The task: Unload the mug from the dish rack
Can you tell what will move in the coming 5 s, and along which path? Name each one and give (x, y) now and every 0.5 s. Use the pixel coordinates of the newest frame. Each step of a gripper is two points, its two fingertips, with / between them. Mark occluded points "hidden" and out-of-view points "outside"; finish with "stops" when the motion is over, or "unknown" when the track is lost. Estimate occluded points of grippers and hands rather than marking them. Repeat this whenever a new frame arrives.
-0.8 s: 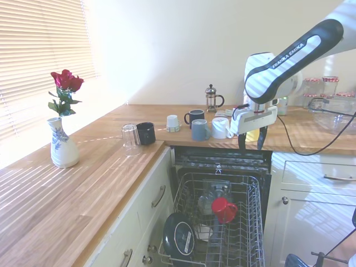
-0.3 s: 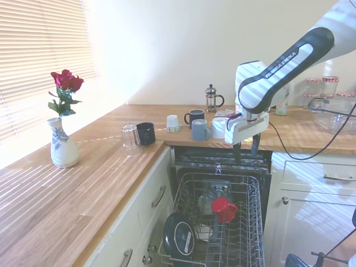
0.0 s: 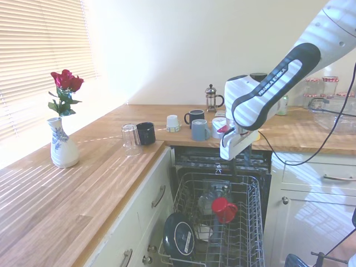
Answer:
red mug: (224, 210) (224, 210) (224, 210) (224, 210) (224, 210) (224, 210) (224, 210) (224, 210) (224, 210) (223, 210) (215, 200)
gripper: (247, 165)/(235, 175) (239, 180)/(235, 193) (233, 188)/(232, 202) (230, 190)/(229, 205) (231, 198)/(230, 213) (232, 202)/(232, 218) (234, 200)/(233, 216) (233, 204)/(233, 215) (235, 207)/(235, 213) (234, 211)/(234, 211) (228, 201)/(228, 202)

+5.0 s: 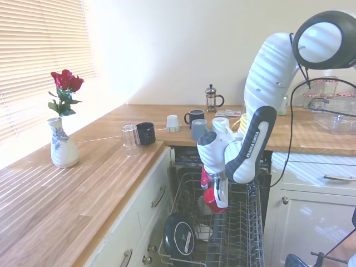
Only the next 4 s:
red mug: (215, 200) (212, 184) (217, 147) (219, 130) stops
gripper: (228, 201)/(228, 202) (226, 186)/(226, 186) (229, 151)/(229, 152) (228, 129)/(228, 129) (221, 131)/(221, 131) (225, 136)/(225, 136) stops

